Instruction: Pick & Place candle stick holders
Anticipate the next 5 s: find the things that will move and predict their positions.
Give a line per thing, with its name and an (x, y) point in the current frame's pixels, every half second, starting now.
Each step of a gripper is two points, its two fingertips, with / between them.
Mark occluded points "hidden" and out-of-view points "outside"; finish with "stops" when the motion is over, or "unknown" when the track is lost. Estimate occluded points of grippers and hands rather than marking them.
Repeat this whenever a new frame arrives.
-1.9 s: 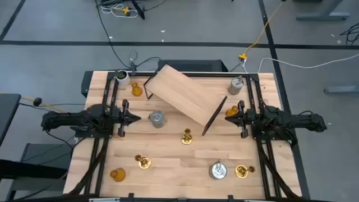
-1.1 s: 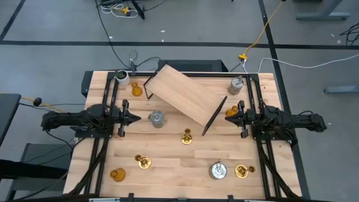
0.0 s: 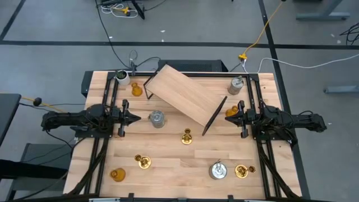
robot's right gripper: (225, 119)/(225, 118) (225, 119)/(225, 118) (225, 119)/(225, 118) (225, 119)/(225, 118) (225, 119)/(225, 118) (225, 119)/(225, 118) (225, 119)/(225, 118) (225, 118)/(225, 117) (229, 114)/(229, 114) (235, 108)/(235, 107) (248, 96)/(248, 96)

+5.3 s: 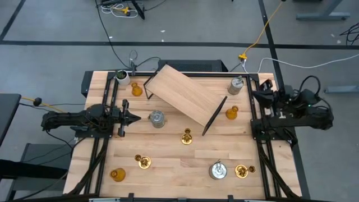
robot's right gripper: (252, 92)/(252, 92) (254, 83)/(254, 83) (250, 81)/(250, 81) (250, 81)/(250, 81) (240, 84)/(240, 84) (223, 90)/(223, 90) (209, 97)/(209, 96) (211, 83)/(212, 81) (220, 75)/(225, 70) (219, 72)/(226, 66) (225, 70)/(233, 65)

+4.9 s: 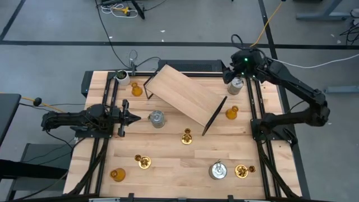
robot's right gripper: (223, 69)/(230, 64) (228, 72)/(237, 68) (234, 74)/(245, 70) (235, 80)/(249, 74) (235, 80)/(248, 74) (232, 80)/(246, 74) (234, 83)/(247, 78) (232, 83)/(245, 79) stops

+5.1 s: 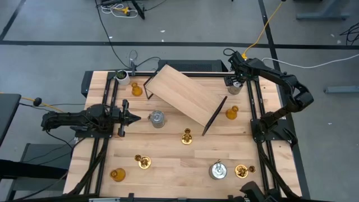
silver tin candlestick holder: (236, 86) (236, 86) (236, 86) (236, 86) (236, 86) (236, 86) (237, 85) (236, 82) (235, 78) (234, 74) (218, 80)
robot's right gripper: (230, 83)/(243, 80) (230, 82)/(243, 80) (230, 83)/(243, 81) (229, 86)/(242, 85) (229, 85)/(241, 84) (229, 85)/(241, 84) (231, 84)/(242, 84) (234, 80)/(246, 79) (232, 73)/(244, 70) (229, 75)/(241, 69) (217, 83)/(224, 74)

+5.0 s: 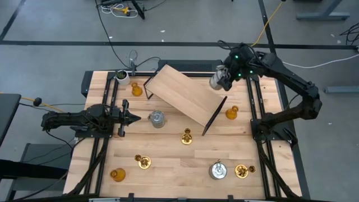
silver tin candlestick holder: (218, 80) (215, 85) (213, 90) (212, 93) (213, 94) stops
robot's right gripper: (217, 83)/(224, 74) (212, 87)/(218, 78) (210, 96)/(216, 86) (210, 98)/(216, 88) (211, 99)/(218, 88) (211, 101)/(217, 91) (212, 101)/(219, 91) (212, 102)/(219, 91) (211, 102)/(219, 90) (211, 101)/(219, 89) (213, 100)/(222, 88)

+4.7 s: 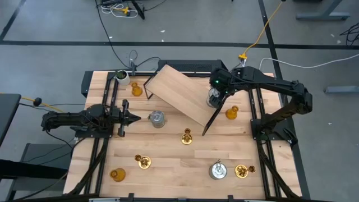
robot's right gripper: (211, 100)/(220, 89) (217, 99)/(225, 87) (227, 100)/(235, 88) (233, 104)/(241, 92) (237, 113)/(244, 101) (236, 117)/(242, 105) (235, 119)/(242, 108) (235, 117)/(241, 106) (234, 117)/(241, 107) (231, 114)/(240, 104) (231, 116)/(239, 106)

